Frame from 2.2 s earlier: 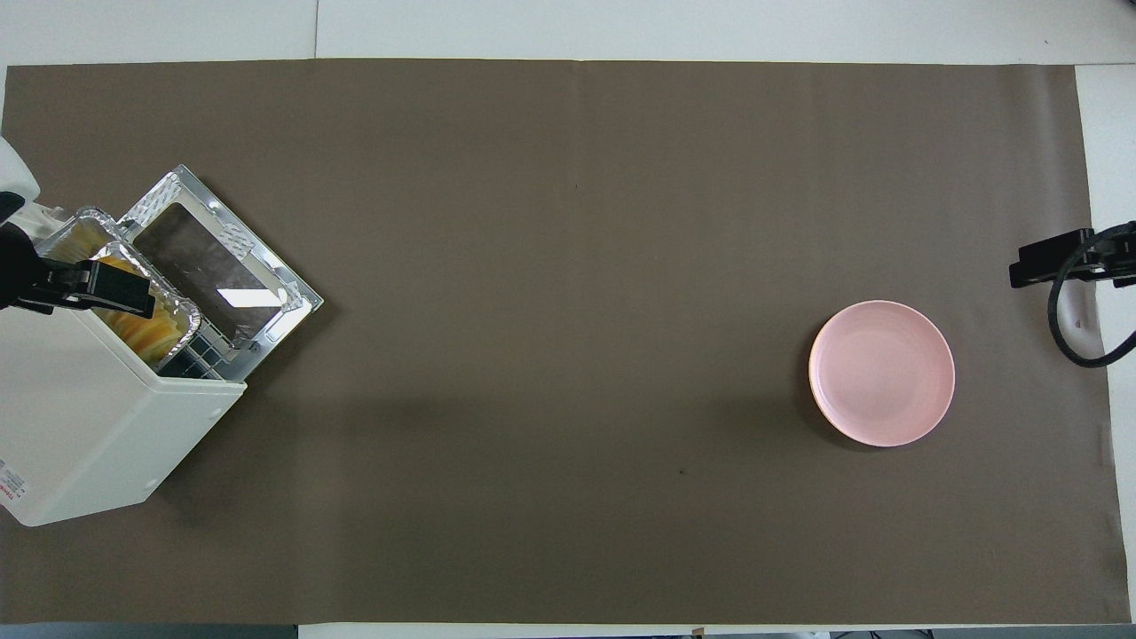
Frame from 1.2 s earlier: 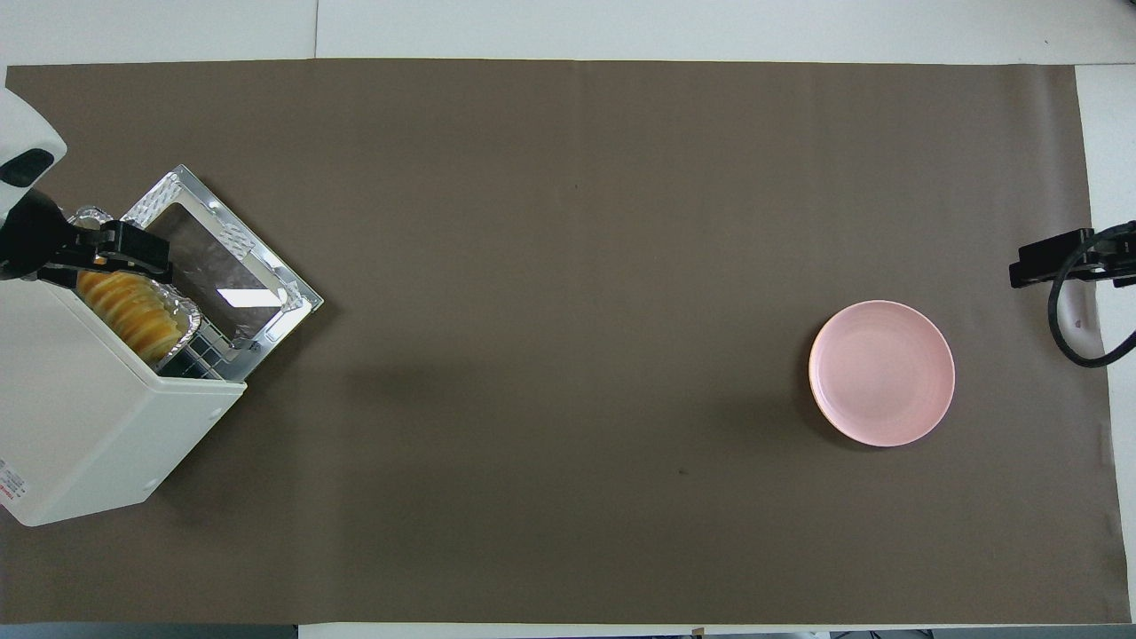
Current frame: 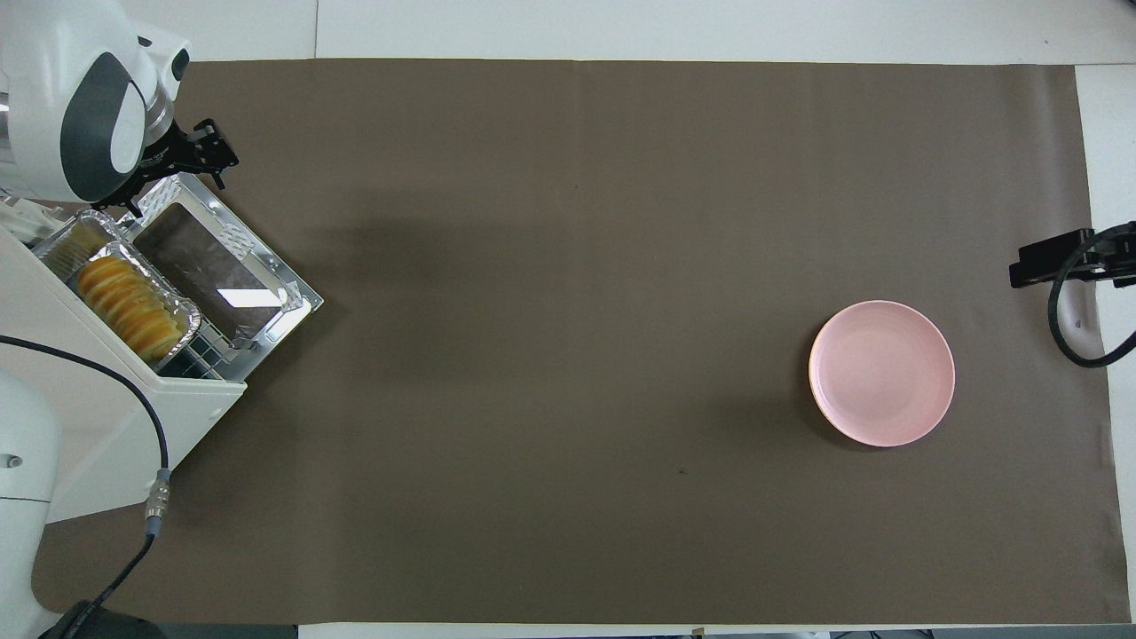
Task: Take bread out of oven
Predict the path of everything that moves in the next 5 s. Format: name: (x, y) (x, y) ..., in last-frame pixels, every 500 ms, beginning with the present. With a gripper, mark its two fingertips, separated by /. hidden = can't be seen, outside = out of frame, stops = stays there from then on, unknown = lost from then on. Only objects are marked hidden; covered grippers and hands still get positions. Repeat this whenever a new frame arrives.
aluminium foil tray: (119, 288) (119, 288) (119, 288) (119, 288) (119, 288) (123, 288) (129, 287) (138, 284) (147, 279) (195, 262) (284, 236)
golden ridged bread roll: (130, 305) (130, 305) (130, 305) (130, 305) (130, 305) (134, 306) (139, 305) (147, 300) (158, 290) (209, 265) (299, 236)
robot's left gripper: (210, 194)/(138, 223) (205, 224)/(139, 261) (195, 233)/(129, 270) (199, 237)/(136, 276) (202, 238)/(142, 277) (195, 245)/(146, 277) (186, 253)/(155, 274) (169, 264)/(168, 265) (173, 248)/(172, 249) (218, 227)/(217, 228) (316, 185)/(315, 185)

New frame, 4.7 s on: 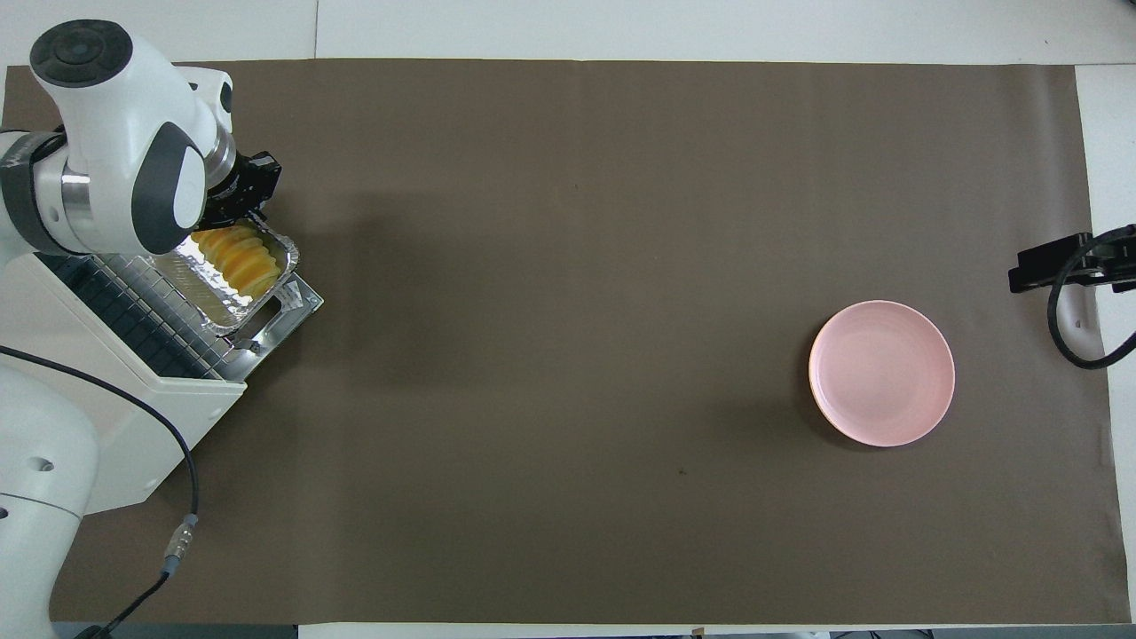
aluminium foil tray: (220, 254) (320, 226) (442, 257) (499, 280) (552, 294) (545, 283) (550, 276) (583, 324) (606, 344) (617, 342) (621, 343)
golden ridged bread roll: (234, 254) (336, 226) (454, 262) (510, 285) (561, 298) (552, 291) hidden hidden (625, 344) stops
robot's left gripper: (254, 214)/(253, 215) (360, 186)/(359, 187) (504, 234)/(503, 234) (552, 246)/(551, 246) (591, 259)/(590, 259) (589, 256)/(588, 256) (626, 315)/(624, 315) (644, 329)/(643, 330) (658, 333)/(656, 334) (663, 337)/(661, 337) (681, 325)/(645, 328)
robot's right gripper: (1114, 280)/(1018, 280) (1110, 284)/(1015, 284) (1108, 290)/(1013, 289) (1109, 291)/(1014, 290) (1116, 292)/(1021, 290) (1125, 293)/(1030, 290) outside/(1041, 295) (1134, 307)/(1040, 302) (1134, 307)/(1040, 303) (1134, 310)/(1040, 305) outside/(1041, 286)

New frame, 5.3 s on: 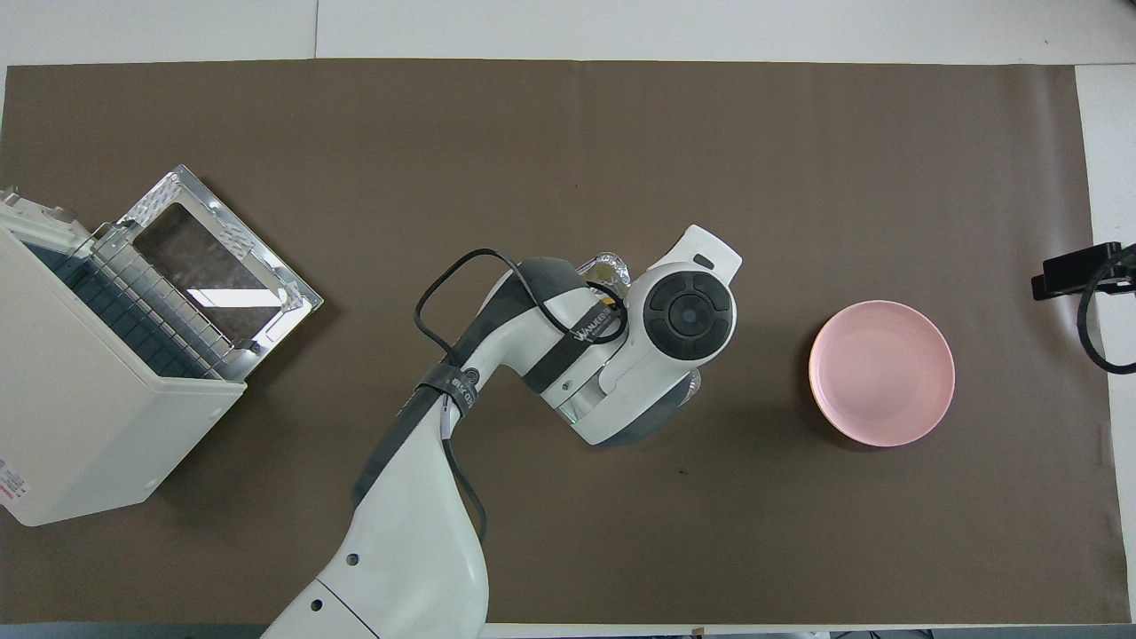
aluminium foil tray: (619, 343) (612, 346) (612, 346) (612, 346) (612, 346) (612, 346) (612, 346) (612, 346) (613, 345) (649, 306) (781, 256)
golden ridged bread roll: (625, 344) (618, 350) (618, 350) (618, 350) (618, 350) (618, 350) (618, 350) (618, 350) (618, 348) (658, 312) (780, 264)
robot's left gripper: (683, 297)/(618, 308) (608, 232)/(540, 255) (421, 205)/(339, 220) (179, 234)/(87, 245) (142, 278)/(50, 291) (132, 292)/(39, 290) (149, 299)/(57, 291) (150, 299)/(59, 291) (136, 298)/(43, 290) stops
robot's right gripper: outside/(1041, 288) (1124, 285)/(1029, 287) (1010, 260)/(924, 275) (806, 247)/(745, 278) (725, 270)/(667, 300) (674, 284)/(617, 311) (682, 280)/(625, 305) (672, 293)/(634, 309) (650, 305)/(648, 305) (701, 263)/(700, 263) (869, 212)/(868, 212)

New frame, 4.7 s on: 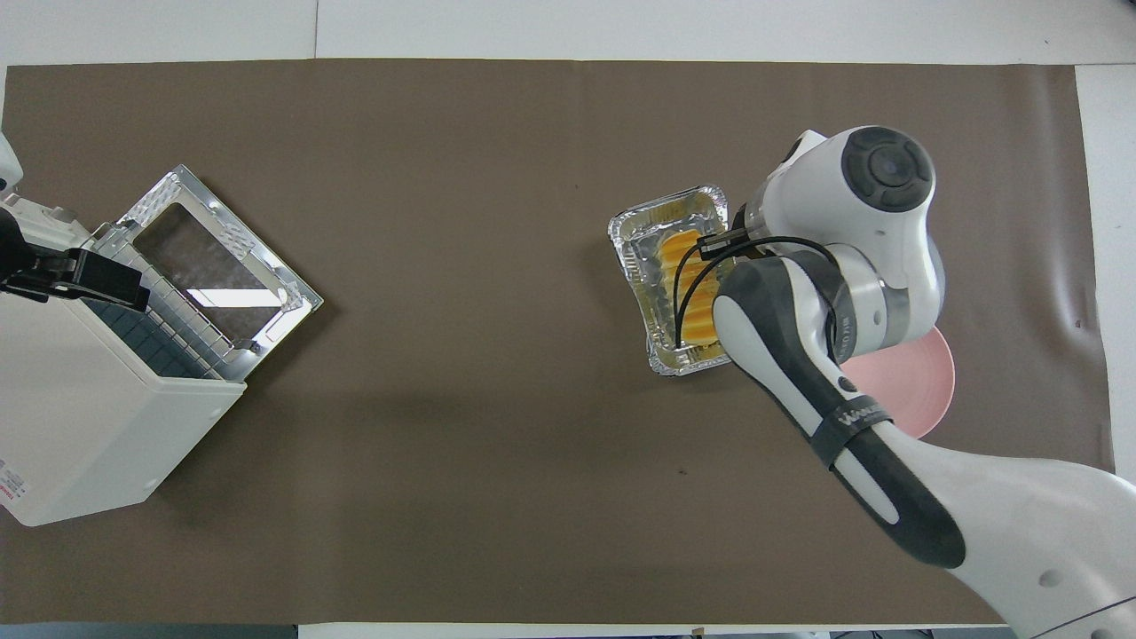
aluminium foil tray: (685, 280) (835, 242) (881, 241) (892, 238) (891, 231) (887, 225) (884, 224) (884, 224) (884, 224) (879, 225) (870, 225)
golden ridged bread roll: (694, 288) (830, 251) (874, 249) (883, 249) (883, 241) (880, 236) (877, 236) (877, 236) (877, 236) (873, 237) (866, 238)
robot's right gripper: (758, 235)/(757, 235) (891, 212)/(890, 212) (922, 221)/(921, 221) (925, 225)/(924, 225) (936, 210)/(935, 210) (927, 210)/(925, 210) (954, 200)/(913, 197) (902, 201)/(846, 197) (897, 218)/(843, 213) (887, 221)/(850, 218) (873, 219)/(866, 219)

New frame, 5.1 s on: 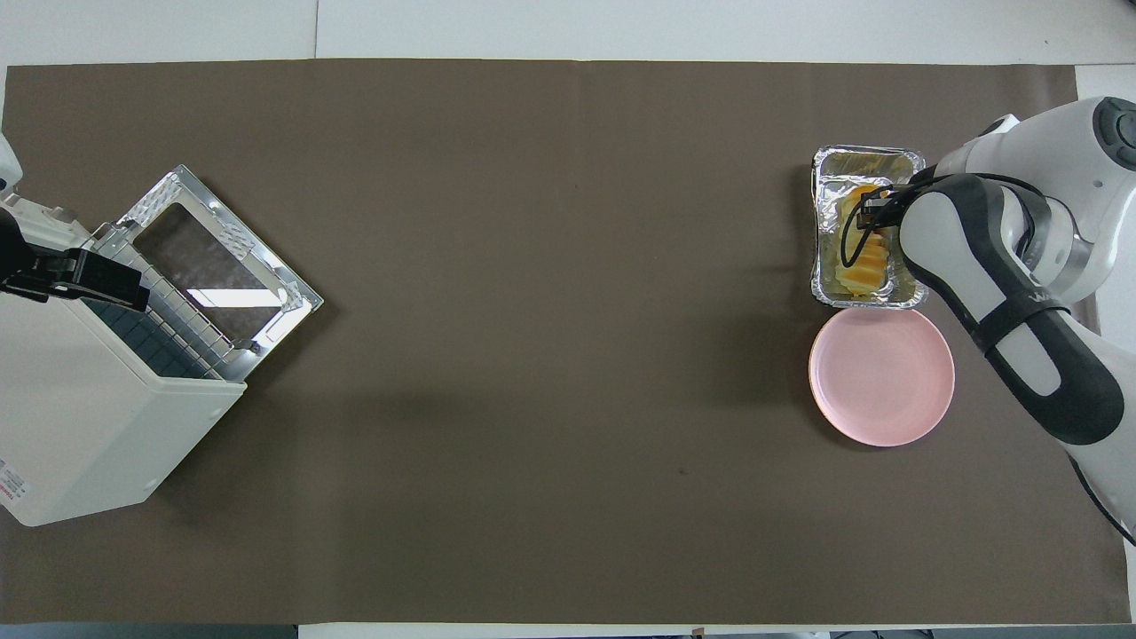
golden ridged bread roll: (864, 238) (907, 278) (890, 367) (880, 383) (884, 370) (881, 374) stops
robot's right gripper: (881, 216)/(873, 216) (910, 256)/(903, 255) (892, 351)/(886, 350) (878, 369)/(872, 368) (885, 350)/(879, 350) (887, 354)/(867, 354) (936, 316)/(873, 313) (1017, 273)/(939, 275) (1114, 278)/(1021, 278) (1131, 276)/(1035, 276) (1129, 282)/(1033, 283)

